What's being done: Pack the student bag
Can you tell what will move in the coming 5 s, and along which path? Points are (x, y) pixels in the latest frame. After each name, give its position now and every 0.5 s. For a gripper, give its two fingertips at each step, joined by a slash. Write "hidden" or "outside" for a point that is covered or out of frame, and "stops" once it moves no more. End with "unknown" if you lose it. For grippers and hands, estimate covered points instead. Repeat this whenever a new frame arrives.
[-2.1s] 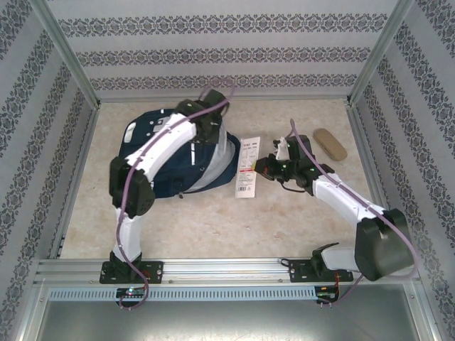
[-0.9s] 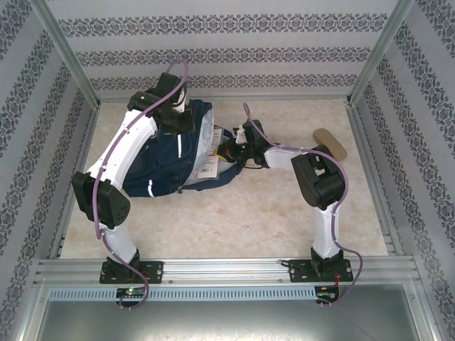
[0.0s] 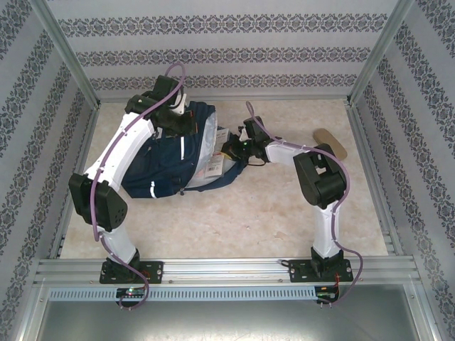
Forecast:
navy blue backpack: (182, 153) (186, 153) (190, 153) stops
white book with barcode: (216, 153) (220, 151) (224, 150) (227, 151) (227, 151) (228, 151) (228, 151) (227, 152) (226, 152) (225, 152) (218, 151)
robot's right gripper: (222, 152)/(223, 153) (217, 151)/(230, 158) (230, 148)/(246, 153) (238, 130)/(249, 134) (243, 141)/(256, 142) (253, 137)/(255, 138) (253, 136)/(253, 136) (243, 132)/(250, 134) (232, 141)/(242, 144) (230, 148)/(230, 148) (232, 137)/(232, 137)

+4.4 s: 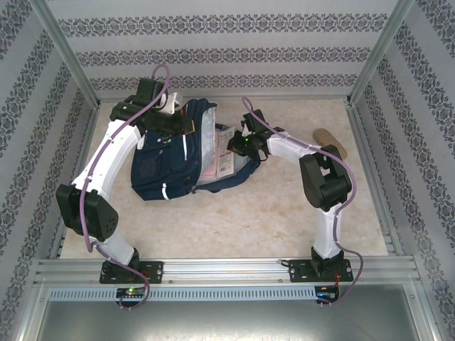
white book with barcode: (225, 152) (219, 151) (213, 149) (208, 148) (208, 150) stops
brown glasses case: (330, 144) (330, 144) (330, 144) (330, 144) (330, 144) (330, 144) (328, 145) (324, 146) (320, 147) stops
robot's right gripper: (230, 149)/(231, 149) (233, 138)/(233, 138) (222, 148)/(222, 148) (209, 145)/(209, 145) (209, 142)/(218, 149) (224, 147)/(235, 153) (268, 124)/(284, 131) (311, 127)/(332, 139) (314, 133)/(332, 146) (305, 143)/(326, 155) (310, 144)/(330, 156)

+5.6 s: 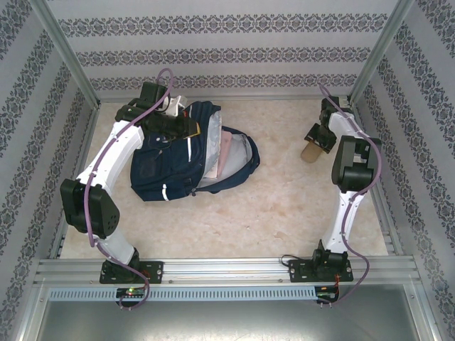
brown glasses case: (317, 146) (285, 144) (256, 148) (233, 156) (231, 161) (230, 161) hidden hidden hidden hidden hidden
robot's left gripper: (198, 132)/(198, 131) (198, 132)/(198, 131) (198, 132)/(198, 131) (198, 131)/(198, 131) (198, 130)/(198, 130) (195, 132)/(204, 127) (177, 159)/(188, 153) (167, 207)/(175, 197) (175, 197)/(177, 194) stops
robot's right gripper: (311, 143)/(322, 150) (286, 140)/(298, 145) (230, 144)/(242, 148) (227, 152)/(240, 154) (221, 158)/(240, 162) (244, 140)/(265, 147) (237, 160)/(254, 162) (209, 192)/(224, 188) (198, 208)/(212, 202) (192, 206)/(202, 203) (193, 205)/(203, 202)

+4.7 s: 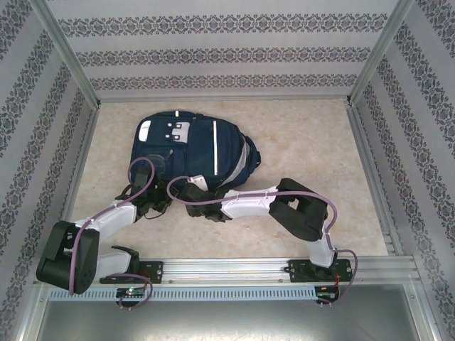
navy blue backpack: (192, 154) (192, 154) (192, 154) (192, 154) (190, 153) (185, 151) (179, 150) (174, 149) (171, 148) (171, 148) (167, 151)
robot's left gripper: (176, 194)/(176, 193) (176, 195)/(176, 194) (176, 195)/(177, 194) (176, 195)/(177, 194) (173, 193)/(174, 193) (154, 192)/(155, 191) (143, 186)/(144, 185) (128, 172)/(137, 161) (168, 201)/(174, 191) (173, 193)/(173, 193) (156, 195)/(156, 194)
robot's right gripper: (192, 204)/(202, 201) (192, 206)/(202, 202) (197, 206)/(200, 205) (199, 204)/(201, 203) (204, 202)/(204, 202) (223, 192)/(223, 192) (226, 178)/(226, 178) (194, 197)/(194, 197) (190, 200)/(190, 200) (190, 200)/(190, 200) (218, 179)/(218, 179)

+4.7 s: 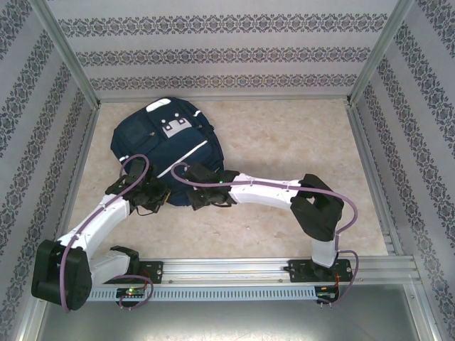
navy blue backpack: (169, 149) (165, 153) (161, 156) (161, 157) (161, 157) (167, 155) (176, 153) (185, 151) (198, 148) (203, 148) (203, 148)
robot's left gripper: (167, 195)/(167, 194) (149, 191)/(150, 191) (117, 184)/(119, 181) (131, 190)/(135, 179) (155, 204)/(158, 192) (150, 198)/(151, 198) (151, 192)/(151, 191) (190, 185)/(191, 184) (204, 181)/(220, 168) (141, 163)/(168, 152) (117, 172)/(142, 166)
robot's right gripper: (196, 196)/(196, 196) (220, 173)/(220, 173) (184, 198)/(184, 198) (171, 201)/(171, 201) (171, 202)/(171, 202) (180, 197)/(180, 197) (209, 164)/(209, 164) (231, 152)/(231, 152) (256, 138)/(269, 138) (283, 132)/(310, 135) (302, 157)/(328, 160)

